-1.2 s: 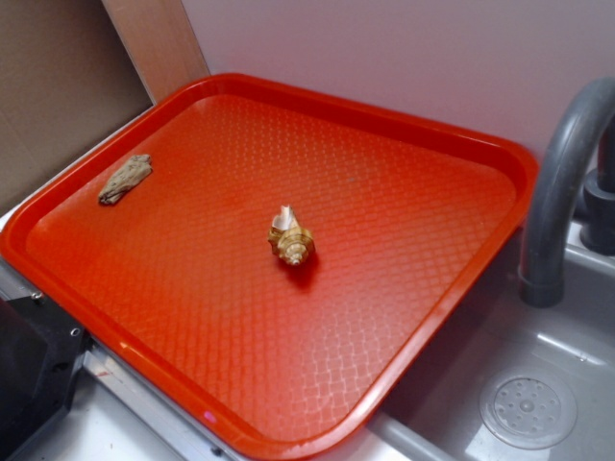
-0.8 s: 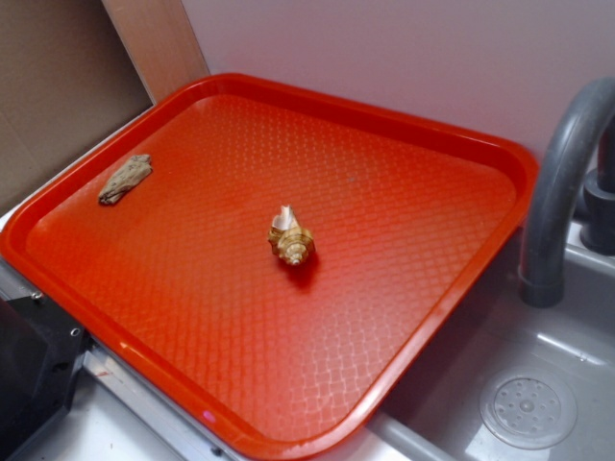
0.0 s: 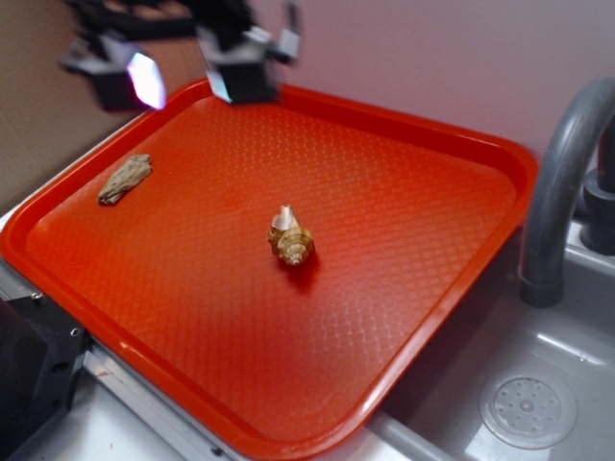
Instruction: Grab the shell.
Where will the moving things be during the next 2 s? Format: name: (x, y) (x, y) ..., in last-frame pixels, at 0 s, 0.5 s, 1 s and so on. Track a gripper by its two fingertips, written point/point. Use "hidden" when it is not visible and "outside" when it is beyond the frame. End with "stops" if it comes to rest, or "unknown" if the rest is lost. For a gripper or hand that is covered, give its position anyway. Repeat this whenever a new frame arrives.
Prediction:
tan spiral seashell: (290, 238) (290, 238) (285, 237) (291, 232) (309, 228)
robot's right gripper: (180, 131)/(270, 133) (284, 218)/(368, 225) (261, 257)/(339, 276) (298, 274)/(351, 298) (295, 266)/(344, 294)

